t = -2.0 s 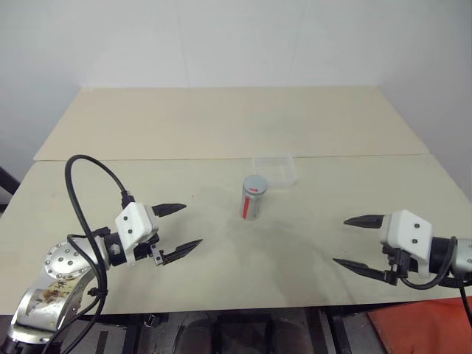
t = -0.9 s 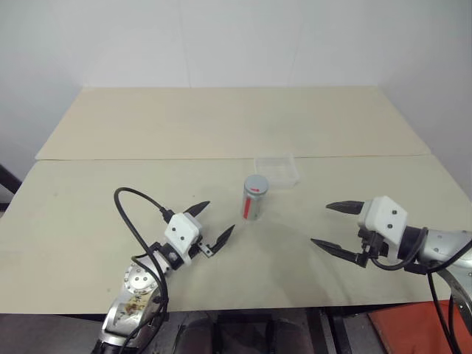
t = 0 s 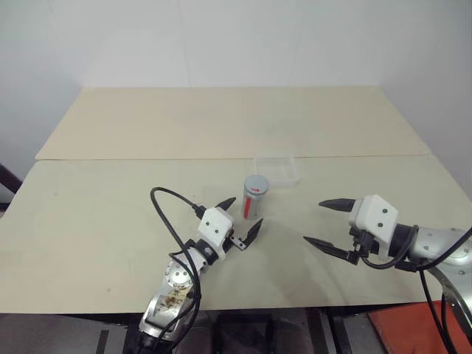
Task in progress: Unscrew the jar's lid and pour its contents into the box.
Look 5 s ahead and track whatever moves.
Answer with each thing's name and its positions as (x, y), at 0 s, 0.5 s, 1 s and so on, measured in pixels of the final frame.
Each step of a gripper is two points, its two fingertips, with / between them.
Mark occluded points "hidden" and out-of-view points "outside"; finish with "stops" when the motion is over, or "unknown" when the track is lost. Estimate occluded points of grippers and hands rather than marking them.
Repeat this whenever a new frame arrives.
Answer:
silver jar with red stripe: (254, 201) (254, 201) (254, 201) (255, 200) (243, 197) (245, 198) (248, 198) (248, 198) (248, 198) (257, 224) (256, 219)
grey lid with red mark: (257, 185) (257, 185) (257, 185) (258, 184) (247, 181) (249, 183) (250, 184) (249, 185) (249, 184) (263, 210) (261, 205)
left gripper: (236, 197)/(263, 218) (240, 194)/(267, 210) (244, 189)/(270, 204) (248, 191)/(265, 200) (237, 189)/(254, 196) (239, 191)/(255, 202) (242, 192)/(256, 209) (242, 192)/(256, 209) (243, 192)/(256, 208) (254, 211)/(262, 237) (252, 206)/(260, 232)
right gripper: (319, 204)/(303, 237) (323, 205)/(307, 237) (325, 203)/(308, 237) (325, 202)/(308, 236) (324, 203)/(306, 236) (285, 180)/(265, 212) (247, 158)/(224, 188) (249, 163)/(229, 193) (246, 169)/(231, 192) (245, 198)/(246, 233) (244, 195)/(265, 232)

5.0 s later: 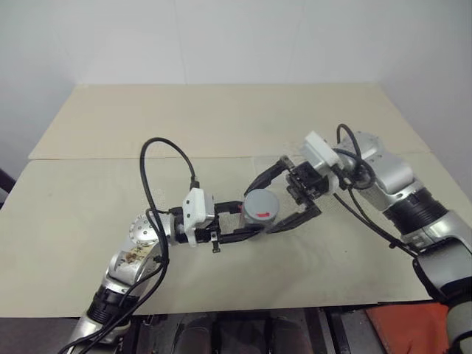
silver jar with red stripe: (256, 219) (247, 208) (248, 200) (248, 200) (251, 204) (260, 222) (257, 220) (251, 208) (251, 207) stops
grey lid with red mark: (261, 205) (251, 195) (251, 186) (252, 186) (255, 191) (264, 208) (261, 208) (255, 196) (255, 194) stops
left gripper: (252, 206)/(260, 232) (243, 200)/(255, 218) (243, 192)/(254, 211) (243, 192)/(255, 210) (246, 196)/(257, 215) (256, 210)/(264, 234) (253, 210)/(262, 233) (248, 200)/(260, 219) (247, 199)/(259, 218) stops
right gripper: (244, 195)/(265, 232) (261, 161)/(250, 203) (256, 159)/(229, 188) (251, 166)/(227, 192) (248, 175)/(236, 200) (245, 196)/(250, 229) (247, 193)/(251, 228) (265, 164)/(260, 209) (265, 165)/(253, 205) (264, 166)/(246, 201) (265, 167)/(243, 199)

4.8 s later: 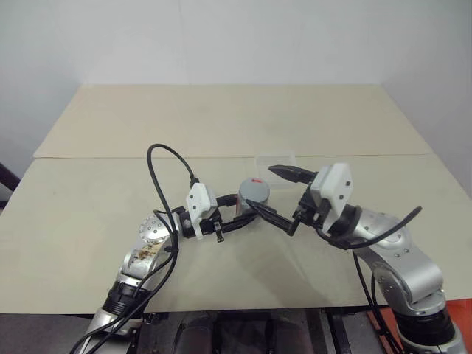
grey lid with red mark: (254, 191) (255, 192) (256, 193) (257, 193) (257, 191) (255, 192) (257, 193) (257, 195) (257, 196) (262, 184) (300, 193)
right gripper: (268, 168)/(246, 200) (261, 166)/(239, 197) (254, 163)/(231, 194) (257, 167)/(236, 198) (270, 174)/(250, 206) (288, 173)/(265, 203) (273, 176)/(254, 210) (260, 176)/(242, 211) (254, 178)/(239, 207) (258, 169)/(245, 193) (299, 181)/(282, 197)

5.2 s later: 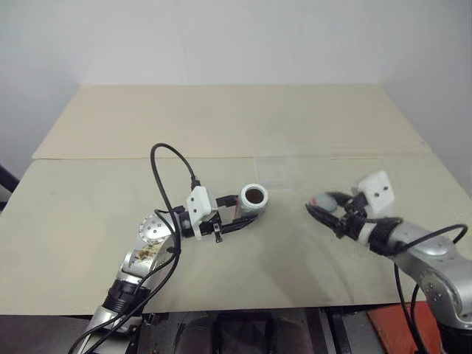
silver jar with red stripe: (250, 205) (251, 199) (249, 174) (263, 137) (280, 145) (267, 129) (251, 143) (236, 157) (223, 168) stops
grey lid with red mark: (323, 204) (329, 241) (330, 243) (330, 245) (331, 246) (331, 246) (330, 244) stops
left gripper: (246, 198)/(258, 216) (246, 192)/(259, 209) (245, 165)/(254, 182) (260, 133)/(267, 126) (281, 144)/(289, 140) (264, 128)/(272, 119) (247, 140)/(260, 139) (229, 153)/(248, 159) (215, 165)/(237, 177) (188, 180)/(214, 199) (190, 215)/(207, 246)
right gripper: (323, 193)/(305, 205) (327, 232)/(306, 240) (341, 198)/(313, 218) (330, 195)/(304, 216) (333, 195)/(304, 215) (333, 193)/(302, 213) (329, 194)/(300, 215) (326, 195)/(298, 216) (323, 196)/(296, 218) (322, 195)/(299, 219) (363, 201)/(346, 234)

